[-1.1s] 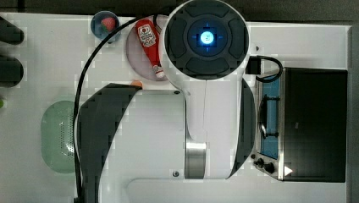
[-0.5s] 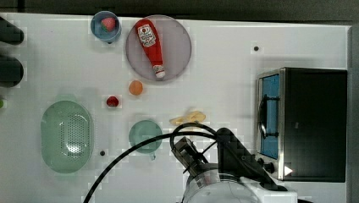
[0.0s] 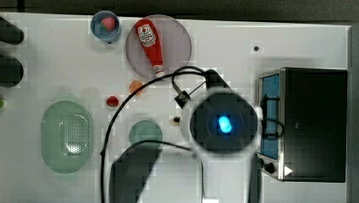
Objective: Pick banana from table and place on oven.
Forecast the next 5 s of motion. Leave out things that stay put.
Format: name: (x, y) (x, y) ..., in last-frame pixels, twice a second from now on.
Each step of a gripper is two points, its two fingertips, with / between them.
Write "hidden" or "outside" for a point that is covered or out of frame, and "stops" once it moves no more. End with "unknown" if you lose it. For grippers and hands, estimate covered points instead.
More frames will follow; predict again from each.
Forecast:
peeled toy banana: (191, 119) hidden (191, 119) hidden hidden hidden hidden hidden (305, 104) (310, 117) (310, 115)
gripper: (211, 135)/(187, 107) (203, 124)/(185, 103) (200, 126)/(184, 108) (194, 137)/(180, 121) (190, 130)/(183, 123) (191, 119)/(184, 112) (200, 111)/(192, 102) (237, 97)/(228, 86) (307, 123)/(300, 113) (309, 133)/(301, 123) (319, 133)/(300, 113)

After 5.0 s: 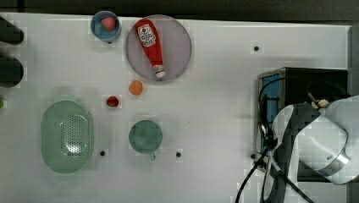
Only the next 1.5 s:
gripper: (318, 134)/(300, 114) (311, 137)/(286, 117) (240, 96)/(207, 73) (160, 120)/(123, 96)

